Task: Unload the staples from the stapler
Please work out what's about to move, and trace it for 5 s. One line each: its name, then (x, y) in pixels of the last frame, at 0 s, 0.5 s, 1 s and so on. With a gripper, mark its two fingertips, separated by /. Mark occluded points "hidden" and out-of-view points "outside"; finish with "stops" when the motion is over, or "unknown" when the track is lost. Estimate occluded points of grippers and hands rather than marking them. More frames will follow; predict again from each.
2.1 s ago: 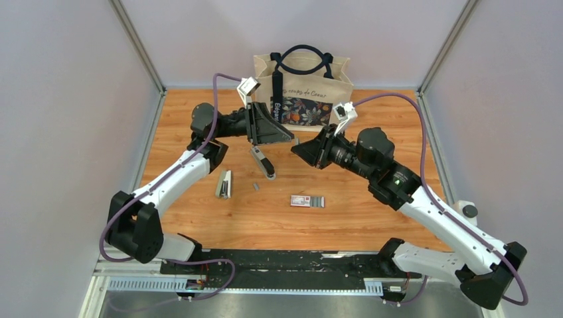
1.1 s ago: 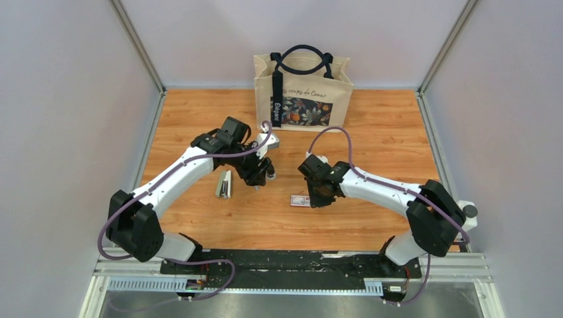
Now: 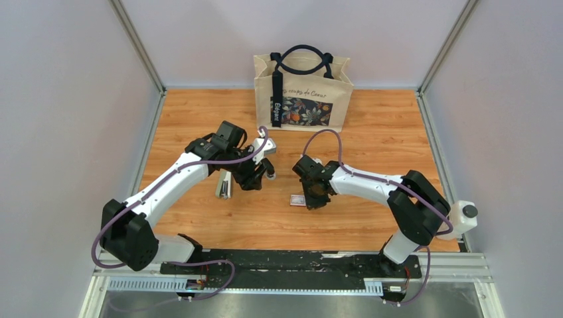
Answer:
robot's right gripper: (310, 208)/(313, 207) (310, 206)/(313, 205) (310, 206)/(315, 205) (309, 205)/(315, 204) (310, 199)/(316, 198) (307, 199)/(313, 198) (308, 200)/(314, 199) (308, 200)/(312, 199) (310, 201)/(312, 200) (312, 200)/(314, 200) (313, 196)/(315, 195)

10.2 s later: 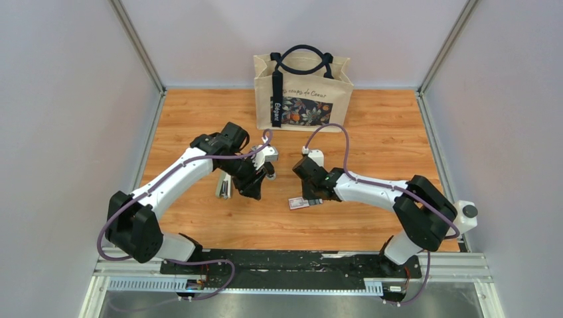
robot's left gripper: (258, 191)/(261, 198) (248, 175)/(253, 182) (240, 180)/(238, 194) (255, 182)/(245, 193) (263, 192)/(254, 199) (263, 188)/(255, 193) (259, 185)/(253, 189) (260, 187)/(255, 190) (259, 189)/(256, 191) (257, 189)/(257, 189) (286, 148)/(286, 148)
robot's right gripper: (307, 193)/(308, 193) (284, 180)/(293, 178) (309, 187)/(318, 186) (320, 188)/(330, 189) (319, 187)/(328, 188) (319, 188)/(327, 189) (320, 188)/(327, 188) (320, 188)/(327, 188) (320, 188)/(326, 188) (320, 187)/(326, 188) (315, 178)/(326, 177)

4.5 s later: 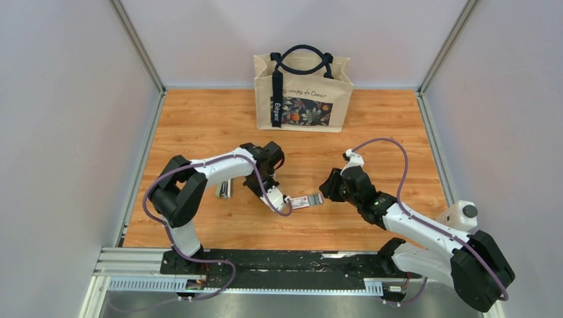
silver staple strip: hidden (293, 133) (294, 131) (294, 132) (293, 137) (294, 136) (296, 139) (304, 153) hidden hidden hidden
robot's left gripper: (258, 189)/(258, 189) (286, 146)/(286, 146) (298, 115)/(298, 115) (295, 124)/(295, 124) (295, 130)/(295, 130) (296, 130)/(296, 130) (296, 131)/(296, 131) (289, 136)/(292, 140) (263, 161)/(274, 170) (258, 171)/(268, 180) (260, 171)/(269, 179)
robot's right gripper: (320, 187)/(326, 188) (314, 177)/(325, 175) (304, 148)/(314, 139) (298, 148)/(306, 139) (293, 139)/(299, 133) (292, 137)/(296, 134) (295, 138)/(296, 137) (305, 161)/(307, 161) (310, 196)/(313, 195) (314, 200)/(316, 200) (313, 201)/(316, 200)

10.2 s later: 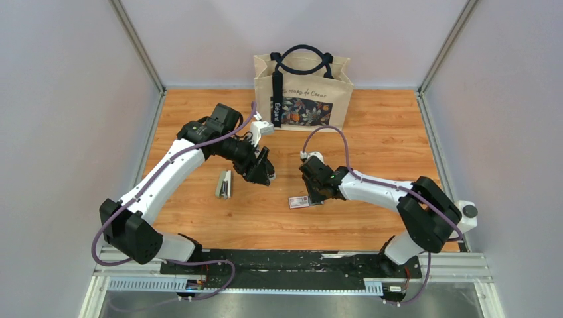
robot's left gripper: (261, 174)/(270, 183) (263, 176)/(272, 186) (274, 189)/(279, 201) (278, 188)/(281, 201) (281, 189)/(283, 202) (284, 189)/(285, 202) (287, 191)/(288, 202) stops
robot's right gripper: (313, 198)/(318, 196) (313, 190)/(319, 188) (328, 196)/(332, 196) (325, 193)/(328, 193) (322, 200)/(325, 200) stops

